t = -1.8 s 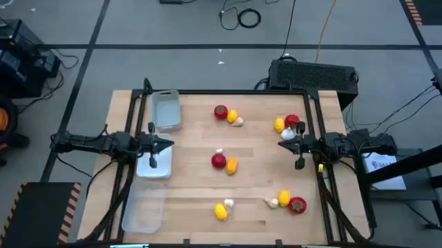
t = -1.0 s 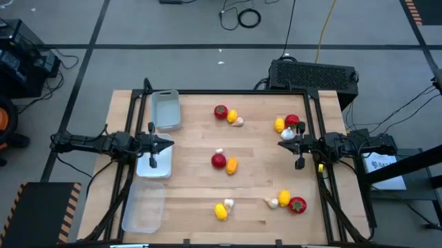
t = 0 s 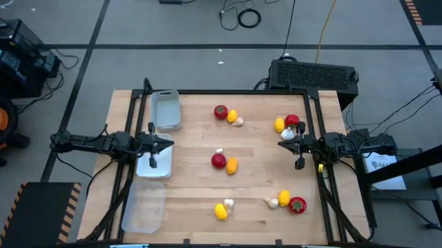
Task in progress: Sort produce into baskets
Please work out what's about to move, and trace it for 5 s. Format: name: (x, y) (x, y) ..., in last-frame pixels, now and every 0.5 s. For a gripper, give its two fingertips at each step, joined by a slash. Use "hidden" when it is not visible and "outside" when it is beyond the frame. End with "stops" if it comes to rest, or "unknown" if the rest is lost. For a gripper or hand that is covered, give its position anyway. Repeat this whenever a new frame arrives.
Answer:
robot's left gripper: (174, 142)/(174, 143) (174, 142)/(174, 143) (174, 142)/(174, 143) (174, 142)/(174, 143) (174, 142)/(174, 143) (174, 142)/(174, 143) (173, 136)/(173, 137) (168, 124)/(168, 124) (169, 115)/(172, 120) (175, 115)/(179, 121) (180, 115)/(185, 121)
robot's right gripper: (277, 144)/(277, 144) (277, 144)/(277, 144) (277, 144)/(277, 144) (277, 144)/(277, 144) (277, 144)/(277, 144) (277, 144)/(277, 144) (278, 141)/(278, 141) (279, 137)/(279, 137) (274, 134)/(274, 134) (273, 122)/(274, 121) (282, 119)/(289, 112)

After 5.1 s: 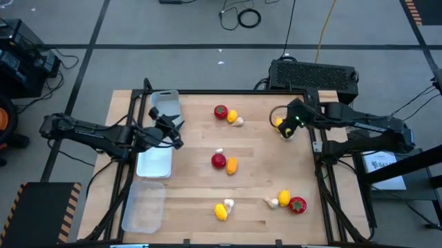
red tomato: hidden (292, 122) (293, 122) (296, 123) (298, 126) (297, 123) (277, 105) (227, 108) (196, 108) (175, 110) (167, 118)
robot's left gripper: (181, 114)/(185, 120) (181, 111)/(189, 122) (181, 111)/(190, 122) (181, 111)/(190, 122) (181, 111)/(190, 122) (180, 110)/(189, 122) (180, 110)/(189, 122) (161, 101)/(172, 109) (137, 96)/(151, 99) stops
robot's right gripper: (283, 121)/(292, 114) (285, 119)/(298, 113) (287, 118)/(300, 112) (287, 122)/(300, 118) (290, 128)/(303, 124) (289, 124)/(301, 121) (266, 106)/(276, 103) (217, 109)/(222, 103) (184, 111)/(189, 104) (165, 113)/(169, 106) (165, 115)/(170, 106)

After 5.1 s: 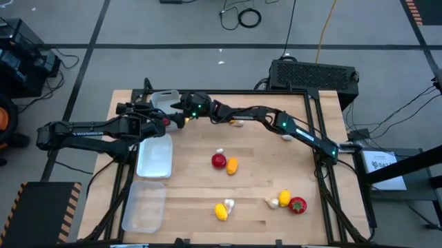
red tomato: (218, 161) (218, 161) (218, 161) (218, 161) (218, 161) (218, 161) (218, 160) (218, 160) (218, 159) (198, 137) (179, 114)
robot's left gripper: (137, 96)/(151, 100) (137, 97)/(151, 100) (144, 97)/(158, 102) (147, 98)/(161, 103) (154, 103)/(166, 110) (154, 105)/(165, 113) (155, 106)/(166, 114) (155, 106)/(167, 114) (155, 105)/(166, 113) (152, 104)/(164, 112) (146, 100)/(159, 106)
robot's right gripper: (164, 115)/(170, 105) (174, 114)/(181, 105) (208, 119)/(215, 106) (217, 147)/(221, 133) (213, 158)/(219, 142) (215, 164)/(220, 148) (216, 164)/(223, 150) (217, 166)/(223, 153) (209, 161)/(214, 150) (176, 130)/(181, 118) (165, 113)/(170, 103)

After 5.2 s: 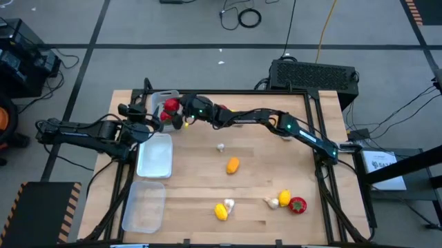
red tomato: (220, 112) hidden hidden hidden (220, 112) (220, 112) (220, 111) (221, 111) (221, 111) (219, 109) (210, 103)
robot's right gripper: (164, 109)/(171, 99) (162, 101)/(169, 93) (164, 100)/(171, 91) (164, 100)/(172, 92) (182, 104)/(191, 95) (214, 107)/(223, 97) (217, 112)/(227, 102) (218, 113)/(228, 104) (219, 118)/(228, 109) (218, 117)/(226, 109) (203, 107)/(211, 98)

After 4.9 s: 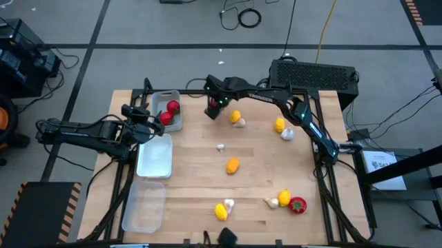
red tomato: (216, 103) (185, 103) (170, 106) (172, 114) (172, 118) (173, 119) (173, 119) (173, 119) (173, 119) (173, 119) hidden
robot's left gripper: (150, 103)/(162, 110) (150, 103)/(162, 110) (150, 103)/(162, 110) (149, 103)/(162, 110) (149, 103)/(162, 110) (149, 104)/(162, 111) (150, 104)/(162, 111) (151, 104)/(164, 111) (158, 102)/(170, 110) (171, 97)/(183, 105) (182, 98)/(193, 107)
robot's right gripper: (211, 110)/(219, 102) (172, 103)/(180, 95) (166, 112)/(173, 103) (166, 118)/(174, 107) (168, 116)/(176, 105) (198, 138)/(205, 126) (232, 163)/(237, 148) (243, 189)/(245, 170) (290, 202)/(297, 185) (306, 212)/(312, 195) (305, 214)/(308, 196)

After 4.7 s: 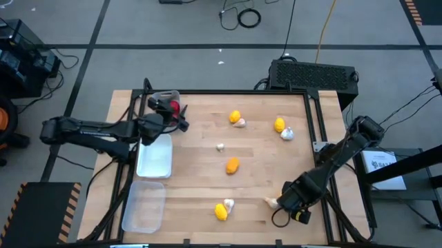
red tomato with green stem: hidden hidden hidden hidden hidden hidden hidden hidden (302, 208) (300, 196) (267, 152)
robot's left gripper: (177, 96)/(188, 105) (194, 103)/(202, 114) (207, 107)/(213, 119) (208, 110)/(213, 122) (209, 114)/(214, 126) (209, 117)/(214, 130) (209, 117)/(214, 130) (209, 118)/(214, 131) (209, 118)/(214, 131) (201, 116)/(206, 129) (197, 114)/(203, 126)
robot's right gripper: (306, 214)/(311, 196) (304, 217)/(308, 199) (308, 220)/(311, 202) (307, 219)/(309, 200) (302, 216)/(304, 197) (298, 216)/(302, 198) (295, 214)/(300, 198) (292, 214)/(298, 199) (297, 216)/(302, 203) (299, 199)/(305, 186) (263, 158)/(271, 147)

